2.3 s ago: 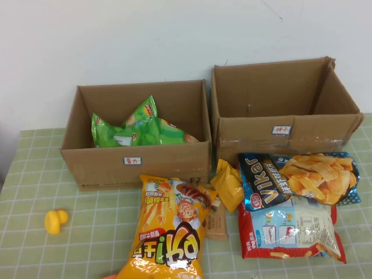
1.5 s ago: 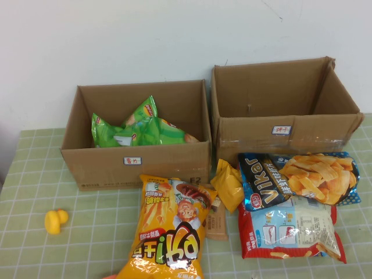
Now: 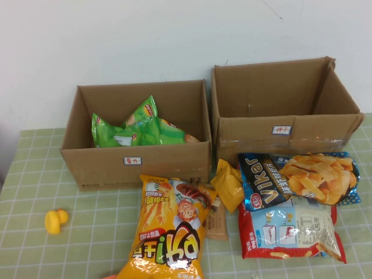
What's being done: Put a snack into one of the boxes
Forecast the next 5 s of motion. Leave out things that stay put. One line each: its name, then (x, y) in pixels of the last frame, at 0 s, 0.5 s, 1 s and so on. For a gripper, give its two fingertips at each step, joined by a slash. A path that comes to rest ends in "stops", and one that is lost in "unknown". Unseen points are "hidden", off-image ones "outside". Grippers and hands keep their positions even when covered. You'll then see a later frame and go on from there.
blue and black Vikar chip bag: (299, 180) (299, 180) (299, 180) (299, 180) (299, 180) (306, 182) (287, 143) (230, 111) (165, 84) (155, 89) (157, 100)
robot's right gripper: outside outside (313, 188)/(313, 182) (305, 214)/(307, 179) (296, 199)/(302, 167) (305, 188)/(306, 181) (293, 147)/(295, 145) (212, 94)/(214, 91) (158, 80)/(160, 78) (156, 87)/(159, 84) (145, 91)/(164, 77)

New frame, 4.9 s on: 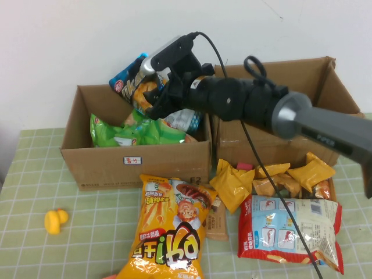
small yellow snack packet: (311, 172) (311, 172) (311, 172) (311, 172) (311, 172) (310, 173) (307, 174) (303, 176) (299, 139) (306, 94) (307, 78)
robot's right gripper: (146, 95)/(167, 79) (163, 56)/(164, 56) (300, 88)/(301, 87) (338, 167)/(338, 167) (311, 178)/(340, 179) (306, 179)/(335, 192) (296, 171)/(323, 185) (303, 176)/(311, 180) (299, 143)/(307, 144) (328, 48)/(338, 48) (298, 87)/(313, 88)

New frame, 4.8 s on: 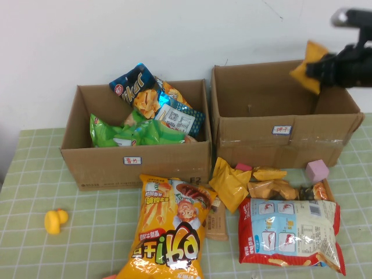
small yellow snack packet: (311, 67) (302, 95) (292, 123) (293, 123) (293, 123) (295, 123) (295, 123) (295, 123) (295, 123) hidden hidden
small dark brown and orange snack packet: (314, 193) (314, 193) (314, 193) (314, 193) (314, 193) (314, 194) (313, 193) (323, 138) (304, 76) hidden hidden
robot's right gripper: (308, 72)/(316, 72) (295, 75)/(313, 76) (342, 117)/(342, 117) (340, 182)/(340, 182) (324, 191)/(337, 187) (314, 193)/(333, 189) (313, 200)/(318, 200) (328, 141)/(331, 140) (307, 64)/(311, 64) (287, 68)/(304, 72) outside

